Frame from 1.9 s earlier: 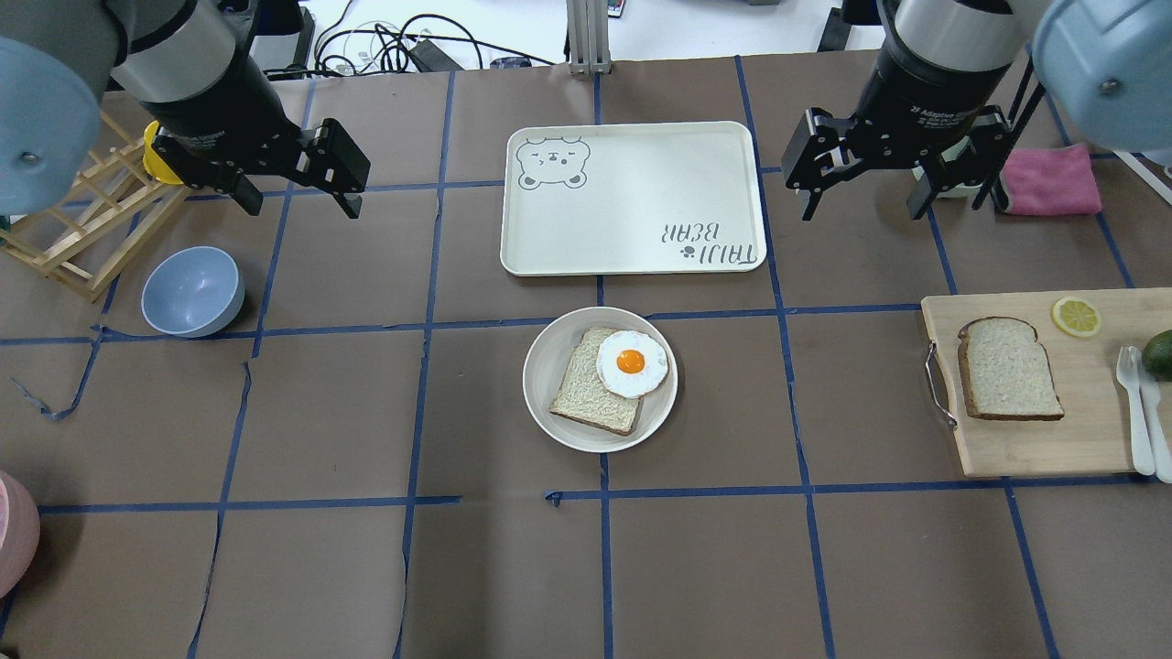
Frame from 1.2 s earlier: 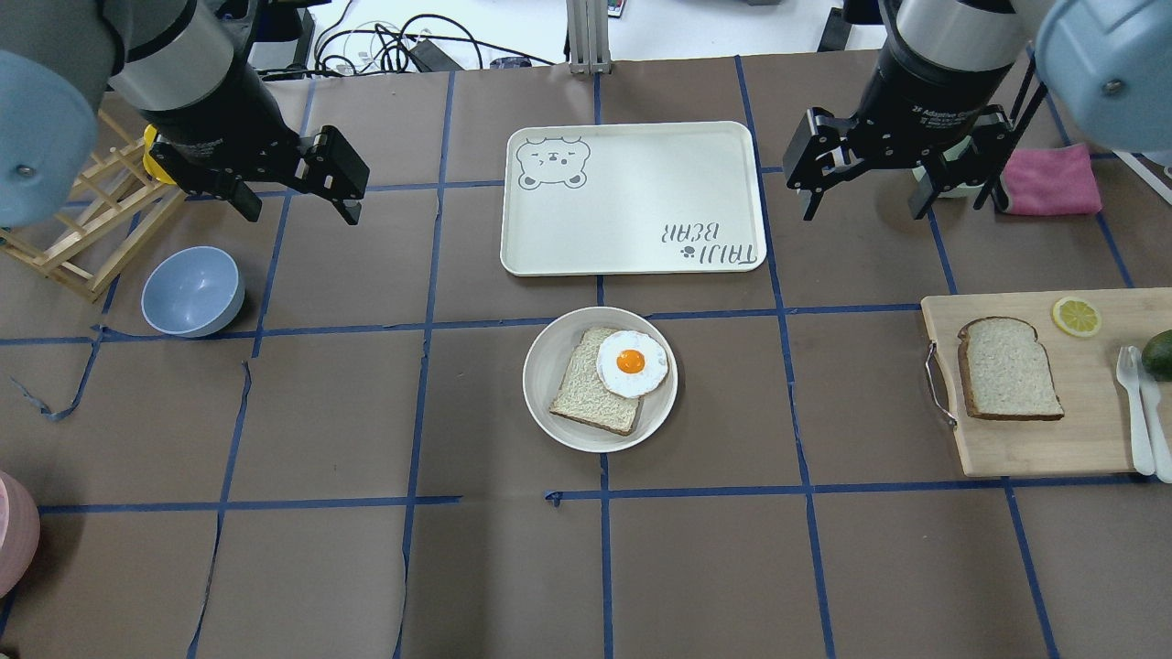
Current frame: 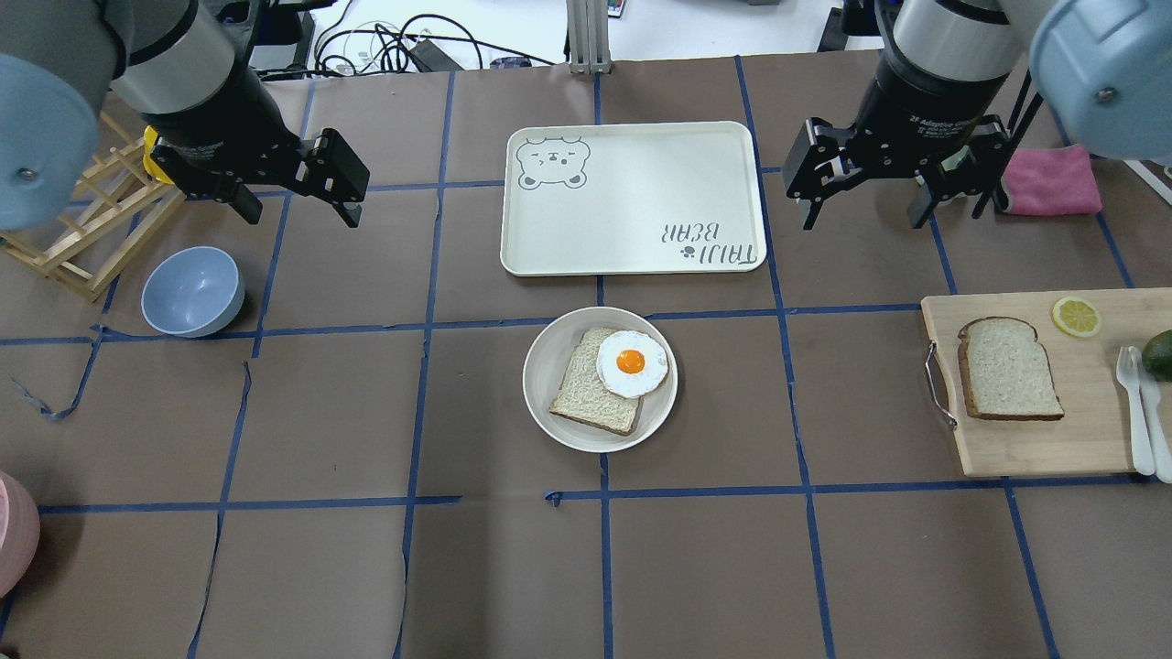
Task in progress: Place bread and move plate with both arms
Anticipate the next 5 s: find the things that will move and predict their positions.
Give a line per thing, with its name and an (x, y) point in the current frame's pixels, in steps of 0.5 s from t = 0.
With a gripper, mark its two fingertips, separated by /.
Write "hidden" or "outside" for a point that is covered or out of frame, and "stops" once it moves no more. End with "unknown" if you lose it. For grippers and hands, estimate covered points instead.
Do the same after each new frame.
robot's right gripper: (809, 220)/(908, 220) (810, 227)/(908, 227) (841, 227)/(941, 232) (916, 241)/(1008, 253) (923, 257)/(994, 271) (932, 279)/(991, 293) (942, 296)/(991, 307) (949, 304)/(994, 314) (950, 318)/(992, 327) (968, 327)/(974, 328) (972, 326)/(976, 327)

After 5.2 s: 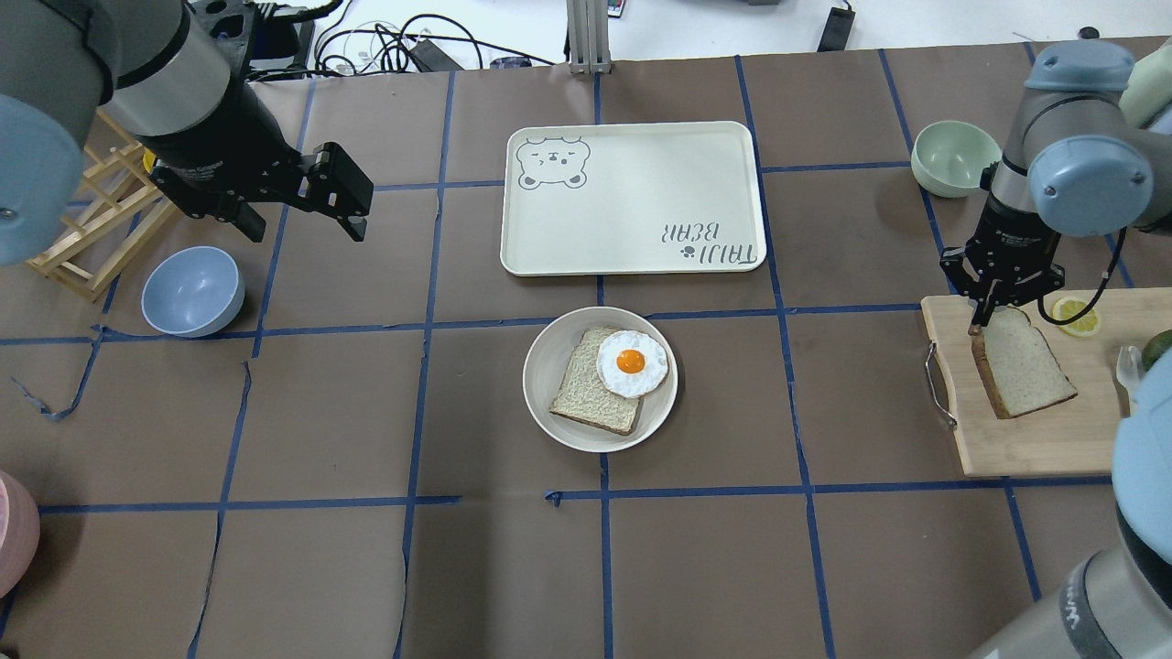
bread slice with brown crust: (1020, 362) (1017, 336) (997, 309) (880, 305) (764, 307) (674, 334) (631, 349) (624, 363) (625, 376) (622, 377) (614, 373)
robot's right gripper: (977, 320)/(982, 321) (1000, 289)/(1002, 290) (993, 258)/(995, 258) (893, 243)/(895, 244) (767, 251)/(769, 252) (674, 279)/(675, 280) (640, 291)/(641, 292) (631, 304)/(632, 305) (633, 323)/(634, 324) (622, 316)/(623, 317) (612, 312)/(620, 321)

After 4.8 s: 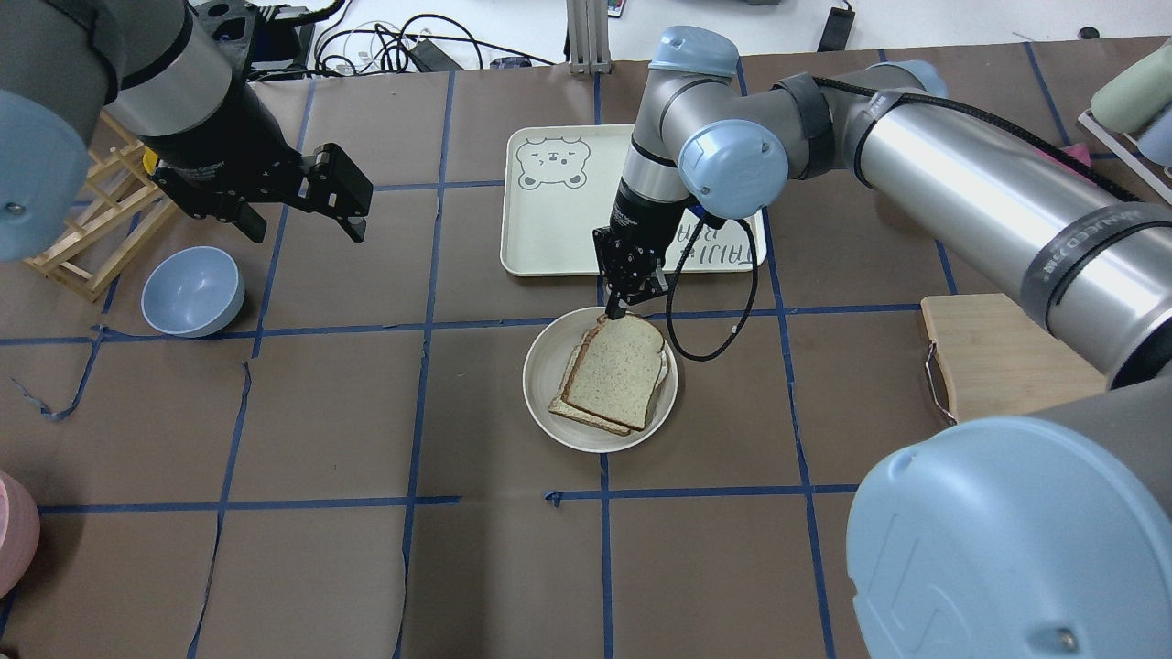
bread slice with brown crust: (615, 372) (613, 376) (612, 377) (612, 377) (612, 377) (612, 377) (612, 377) (612, 377) (610, 371) (610, 352) (619, 332)
round white plate: (599, 379) (599, 379) (599, 379) (599, 379) (599, 379) (599, 379) (599, 379) (599, 379) (598, 376) (599, 361) (607, 341)
pale bread slice: (601, 381) (601, 381) (601, 381) (601, 381) (601, 381) (601, 381) (601, 381) (601, 381) (600, 376) (601, 360) (609, 341)
robot's left gripper: (267, 235)/(358, 233) (266, 235)/(357, 232) (271, 243)/(362, 240) (301, 275)/(388, 262) (378, 334)/(453, 307) (450, 366)/(515, 337) (475, 391)/(536, 364) (497, 397)/(549, 376) (512, 394)/(539, 383) (526, 385)/(529, 384) (536, 358)/(539, 357)
robot's right gripper: (616, 314)/(617, 316) (603, 294)/(629, 323) (636, 257)/(673, 286) (716, 204)/(791, 226) (785, 218)/(874, 219) (803, 217)/(899, 216) (805, 213)/(901, 213) (802, 205)/(898, 205) (798, 191)/(894, 192) stops

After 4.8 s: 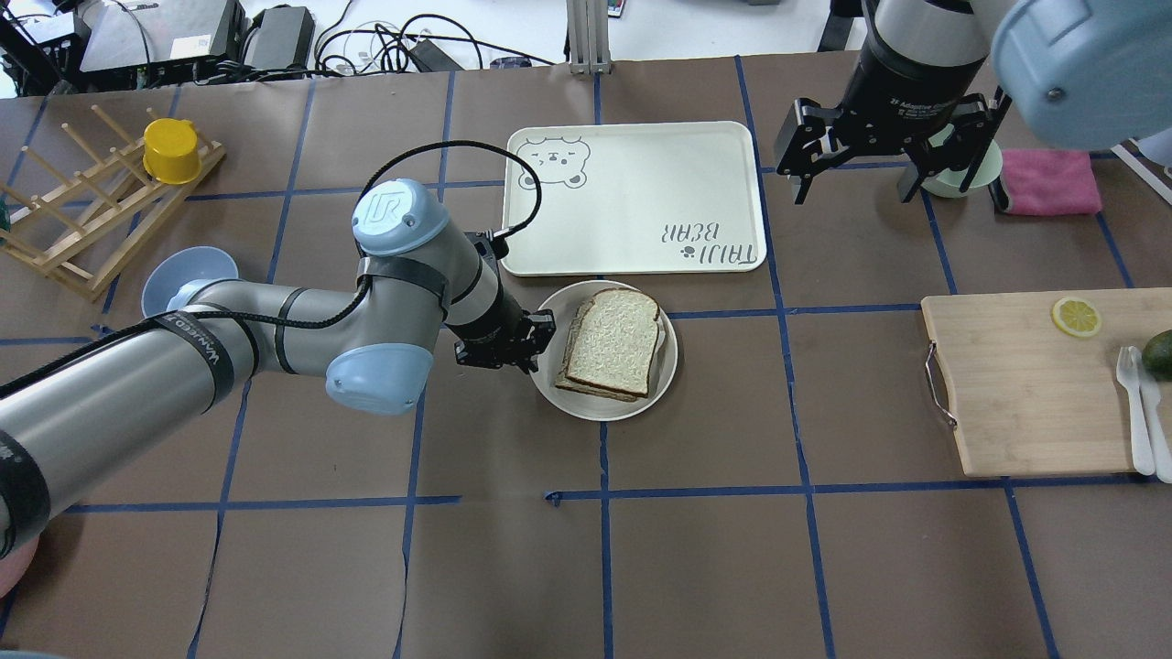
bread slice with brown crust: (613, 341) (628, 318) (635, 283) (629, 224) (624, 174) stops
round white plate: (603, 350) (615, 327) (621, 292) (617, 233) (613, 183) stops
pale bread slice: (604, 350) (618, 327) (625, 293) (621, 234) (617, 185) stops
robot's left gripper: (530, 367)/(533, 366) (547, 349)/(550, 348) (547, 320)/(550, 318) (548, 250)/(550, 248) (548, 210)/(551, 208) (550, 214)/(552, 212) (551, 214)/(553, 212) (545, 221)/(556, 213) (517, 219)/(566, 184) (487, 233)/(548, 191) (392, 275)/(474, 248)

